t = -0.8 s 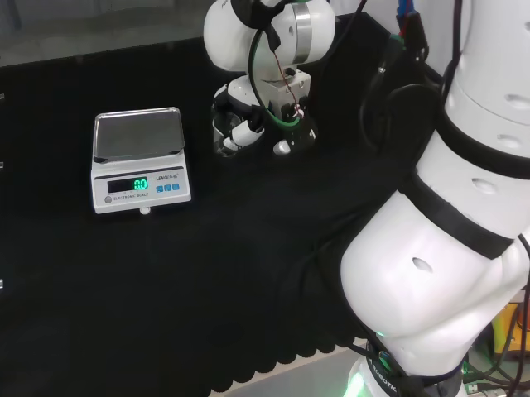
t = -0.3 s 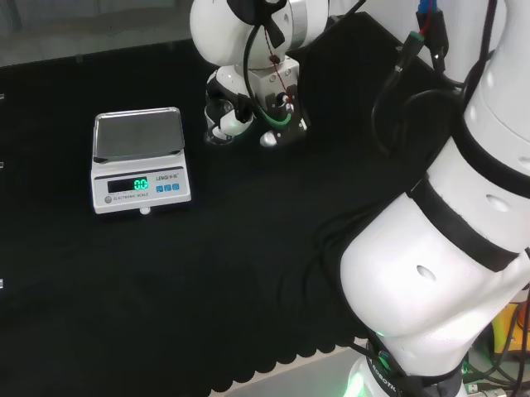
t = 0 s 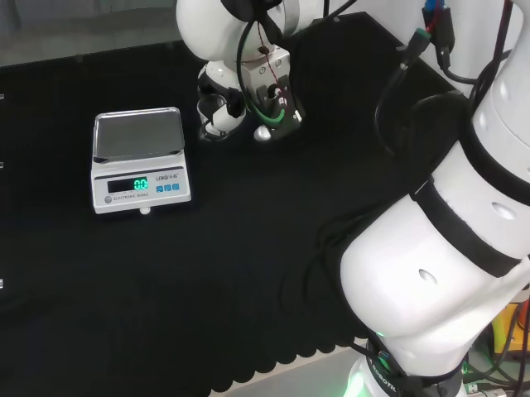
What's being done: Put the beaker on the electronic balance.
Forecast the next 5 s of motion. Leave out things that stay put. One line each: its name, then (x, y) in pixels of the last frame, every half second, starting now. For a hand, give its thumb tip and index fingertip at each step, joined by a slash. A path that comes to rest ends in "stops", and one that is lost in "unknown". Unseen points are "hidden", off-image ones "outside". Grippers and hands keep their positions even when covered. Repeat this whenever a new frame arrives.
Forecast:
clear glass beaker: (213, 117) (205, 110) (198, 101) (177, 100) (154, 107) (143, 113) stops
five-fingered robot hand: (206, 133)/(205, 101) (199, 125)/(197, 93) (192, 115)/(190, 85) (171, 113)/(168, 84) (149, 118)/(144, 90) (137, 122)/(133, 96) (136, 123)/(133, 98) (137, 122)/(134, 99) (137, 121)/(135, 99) (136, 123)/(134, 100) (135, 126)/(132, 101)

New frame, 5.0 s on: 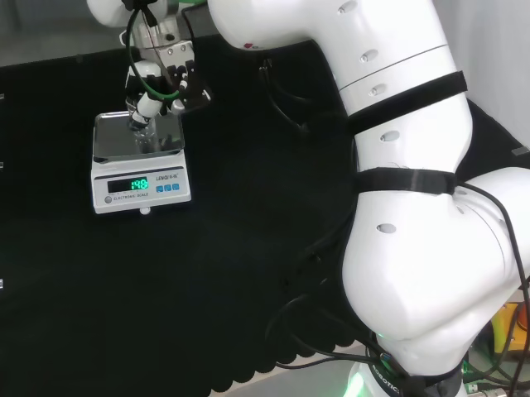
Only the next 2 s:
five-fingered robot hand: (135, 126)/(132, 101) (133, 126)/(132, 102) (127, 121)/(130, 96) (116, 117)/(123, 88) (119, 98)/(127, 71)

